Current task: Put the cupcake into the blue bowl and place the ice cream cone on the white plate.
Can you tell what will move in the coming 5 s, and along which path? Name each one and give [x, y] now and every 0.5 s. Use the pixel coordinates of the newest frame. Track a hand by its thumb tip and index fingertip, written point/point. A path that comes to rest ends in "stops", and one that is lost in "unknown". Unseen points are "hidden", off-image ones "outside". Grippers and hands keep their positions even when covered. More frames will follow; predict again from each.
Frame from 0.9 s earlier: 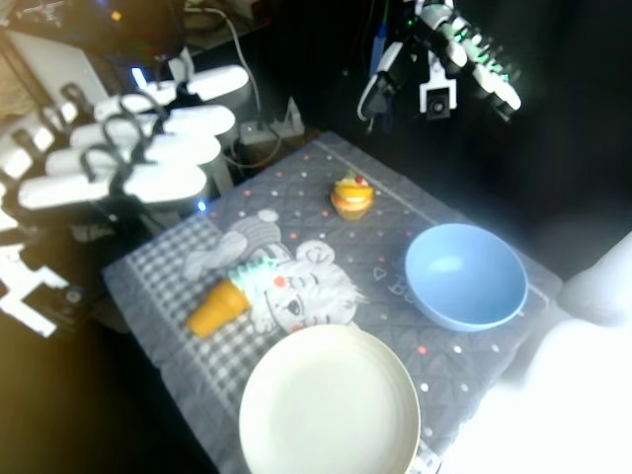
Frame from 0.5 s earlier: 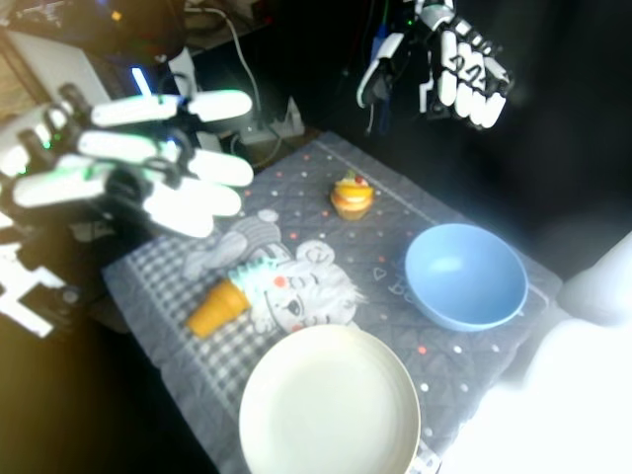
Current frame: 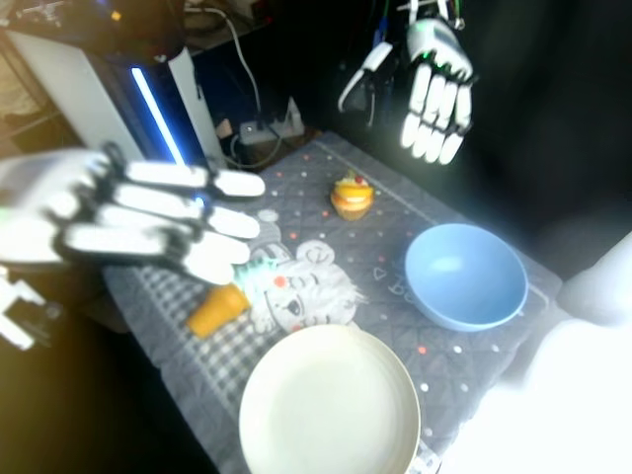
orange cupcake: [352, 197] [352, 197] [352, 197] [352, 197] [352, 197] [353, 195] [355, 191] [357, 184] [368, 168] [425, 197] [471, 235]
toy ice cream cone: [232, 295] [232, 295] [232, 295] [232, 295] [232, 295] [233, 295] [234, 293] [246, 275] [275, 237] [333, 303] [358, 364]
left robot hand: [197, 172]/[263, 186] [200, 220]/[285, 239] [199, 244]/[292, 263] [197, 252]/[289, 268] [197, 262]/[285, 277] [202, 271]/[275, 287] [219, 277]/[257, 288] [232, 259]/[265, 273] [262, 219]/[299, 225] [319, 283]/[359, 304] [346, 341]/[387, 375]
right robot hand: [342, 109]/[406, 145] [337, 135]/[382, 187] [328, 147]/[363, 209] [319, 152]/[349, 218] [316, 157]/[341, 225] [321, 164]/[341, 222] [337, 176]/[345, 208] [342, 174]/[349, 202] [349, 158]/[355, 186] [398, 193]/[420, 219] [437, 233]/[472, 261]

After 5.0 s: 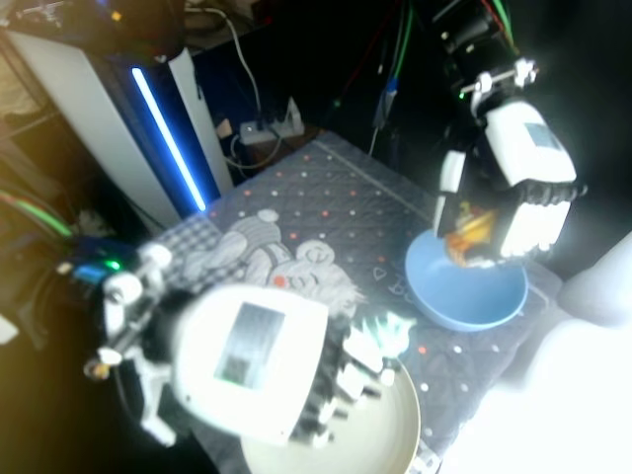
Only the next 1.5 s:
orange cupcake: [471, 235] [484, 240] [478, 275] [466, 295]
toy ice cream cone: [358, 364] [357, 383] hidden hidden
left robot hand: [346, 341]/[387, 375] [346, 357]/[385, 395] [335, 356]/[413, 389] [328, 348]/[431, 378]
right robot hand: [437, 233]/[472, 261] [448, 238]/[486, 264] [441, 248]/[505, 301] [434, 252]/[514, 318]

